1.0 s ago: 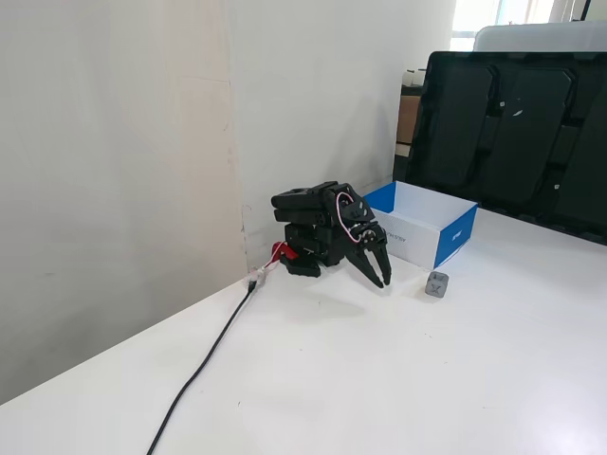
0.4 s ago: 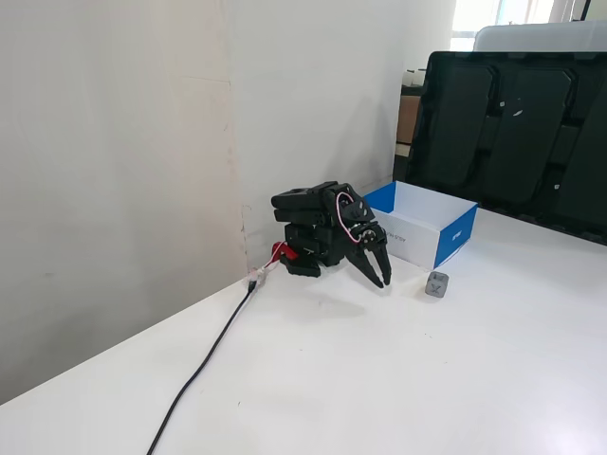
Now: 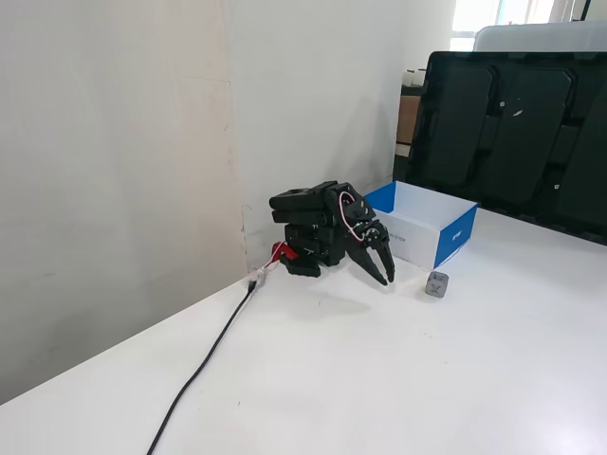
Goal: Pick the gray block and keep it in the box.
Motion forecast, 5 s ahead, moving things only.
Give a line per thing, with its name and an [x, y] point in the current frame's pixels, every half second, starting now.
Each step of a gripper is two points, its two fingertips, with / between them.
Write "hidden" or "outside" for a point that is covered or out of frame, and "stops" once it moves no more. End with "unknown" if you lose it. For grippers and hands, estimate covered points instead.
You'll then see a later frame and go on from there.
gray block: [436, 284] [436, 284] [436, 284] [435, 284] [433, 283] [443, 217] [422, 193] [444, 228] stops
black robot gripper: [386, 284]/[392, 282] [403, 251]/[409, 246] [406, 264]/[437, 261] [418, 276]/[454, 276] [422, 285]/[446, 289] [432, 223]/[456, 220] [417, 203]/[432, 194] [401, 215]/[432, 191] [397, 232]/[420, 214] [393, 248]/[407, 237] [389, 264]/[394, 260]

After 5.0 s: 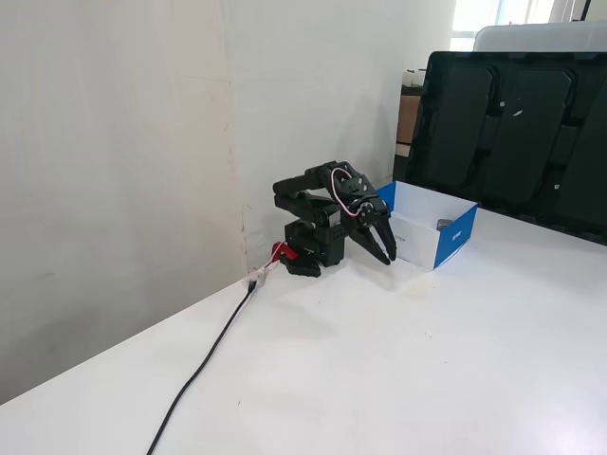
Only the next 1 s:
black robot gripper: [389, 264]/[394, 260] [384, 278]/[388, 273] [378, 291]/[383, 287]

